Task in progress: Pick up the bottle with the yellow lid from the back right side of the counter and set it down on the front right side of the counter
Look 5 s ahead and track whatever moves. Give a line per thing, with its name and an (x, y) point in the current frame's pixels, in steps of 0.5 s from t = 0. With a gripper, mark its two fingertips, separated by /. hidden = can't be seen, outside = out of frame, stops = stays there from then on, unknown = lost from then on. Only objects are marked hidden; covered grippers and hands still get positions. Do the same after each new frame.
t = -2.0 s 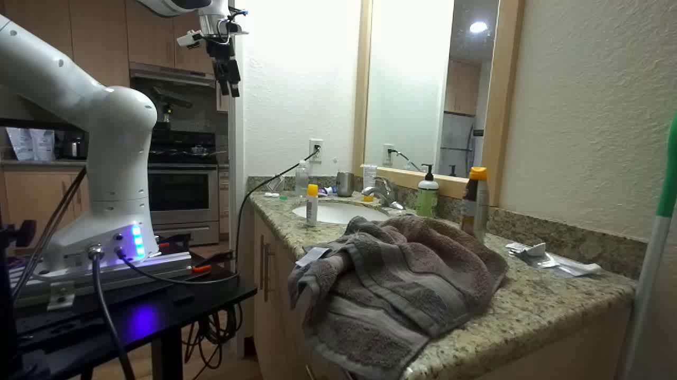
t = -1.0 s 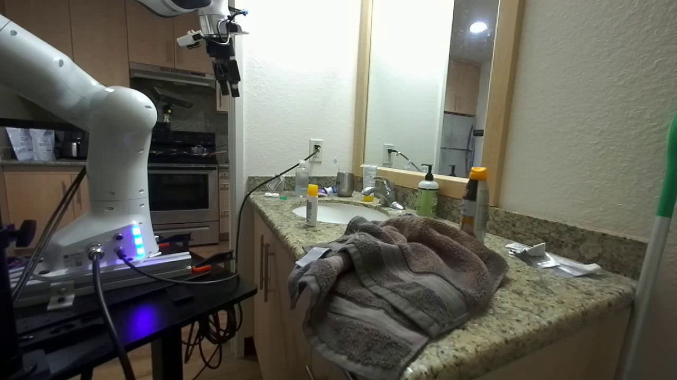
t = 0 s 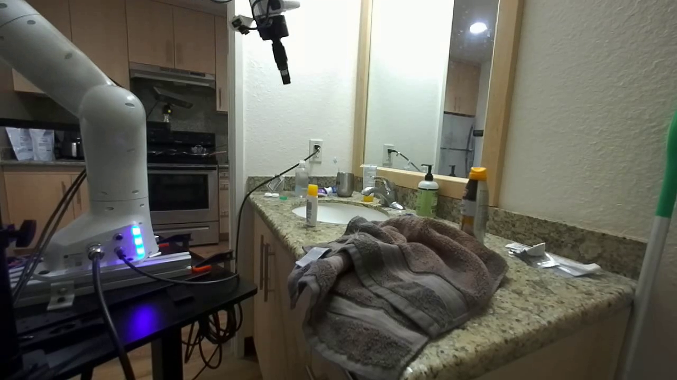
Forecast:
tall bottle with yellow lid: (479, 207) (479, 207) (479, 207) (479, 207) (479, 207) (479, 207) (479, 207) (479, 207) (475, 207) (469, 207) (464, 194)
silver spray can with black cap: (469, 209) (469, 209) (469, 209) (469, 209) (469, 209) (469, 209) (469, 209) (469, 209) (465, 210) (459, 211) (455, 199)
gripper: (288, 83)/(287, 80) (300, 84)/(302, 81) (345, 89)/(353, 86) (394, 94)/(409, 90) (400, 99)/(418, 95) (432, 126)/(461, 121) (442, 157)/(480, 155) (441, 171)/(477, 171) (451, 188)/(490, 187) (451, 198)/(479, 200) (450, 199)/(474, 200)

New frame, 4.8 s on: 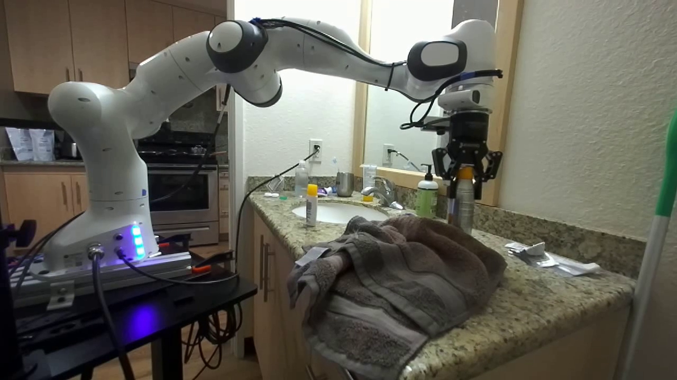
tall bottle with yellow lid: (464, 207) (463, 174) (456, 139) (429, 121) (394, 126) (374, 135) (358, 143) (335, 153) (333, 164) (332, 172) (330, 181)
silver spray can with black cap: (455, 212) (454, 180) (447, 146) (420, 129) (383, 133) (363, 141) (348, 148) (325, 158) (325, 170) (324, 177) (322, 186)
gripper: (453, 199)/(476, 200) (447, 183)/(470, 184) (449, 122)/(470, 121) (423, 99)/(440, 104) (385, 109)/(399, 116) (373, 115)/(388, 121) (356, 126)/(366, 133) (328, 136)/(337, 140) (329, 154)/(337, 154) (329, 156)/(337, 156) (324, 170)/(332, 171)

